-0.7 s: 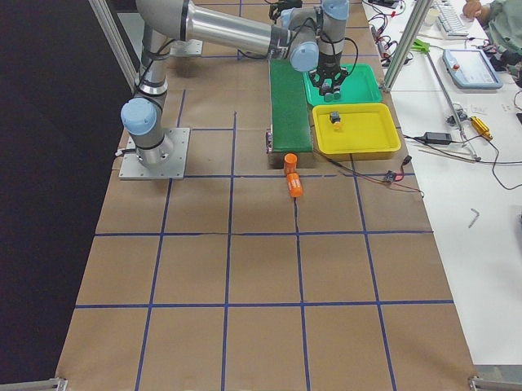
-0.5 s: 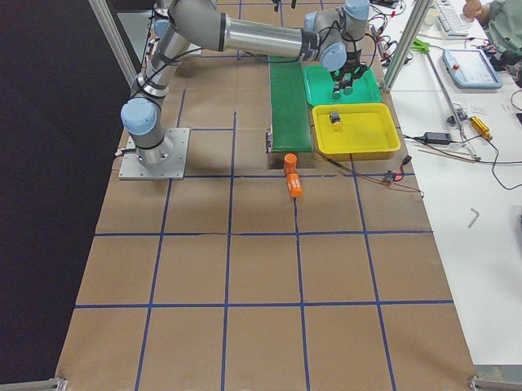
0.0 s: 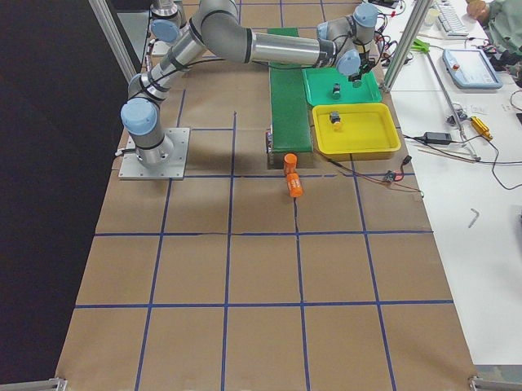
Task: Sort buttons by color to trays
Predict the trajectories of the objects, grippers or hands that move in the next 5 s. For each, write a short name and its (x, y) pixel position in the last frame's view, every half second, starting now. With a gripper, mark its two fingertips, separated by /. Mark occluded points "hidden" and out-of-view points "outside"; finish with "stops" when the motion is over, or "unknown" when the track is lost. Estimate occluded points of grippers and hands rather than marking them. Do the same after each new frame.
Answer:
green push button: (356, 80) (351, 88) (347, 94) stops
yellow push button: hidden hidden (283, 69) (284, 77) (285, 84) (286, 92) (286, 100) (286, 107) (287, 114) (299, 111) (313, 108)
robot's right gripper: (348, 80)/(357, 79) (340, 75)/(360, 74) (322, 71)/(343, 73) (288, 74)/(310, 78) (275, 78)/(296, 82) (274, 88)/(294, 89) (277, 94)/(297, 93) (278, 105)/(297, 105) (282, 116)/(296, 116) (287, 125)/(297, 124) (303, 115)/(313, 114)

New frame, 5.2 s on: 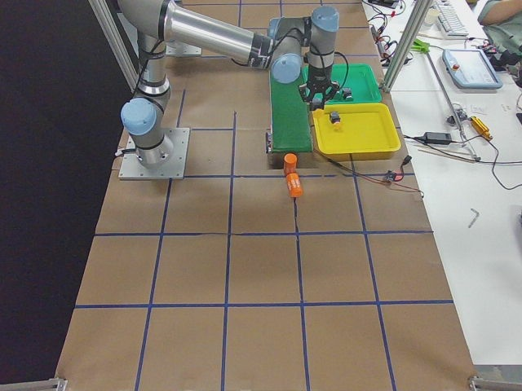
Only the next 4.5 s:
yellow push button: (318, 107) (340, 113) (362, 120) (359, 122) (355, 125) stops
robot's right gripper: (316, 107)/(327, 106) (350, 107)/(360, 106) (355, 119)/(364, 118) (351, 114)/(371, 113) (337, 92)/(360, 98) (309, 67)/(324, 82) (285, 50)/(291, 69) (274, 45)/(274, 62) (278, 55)/(277, 71) (276, 54)/(275, 69)

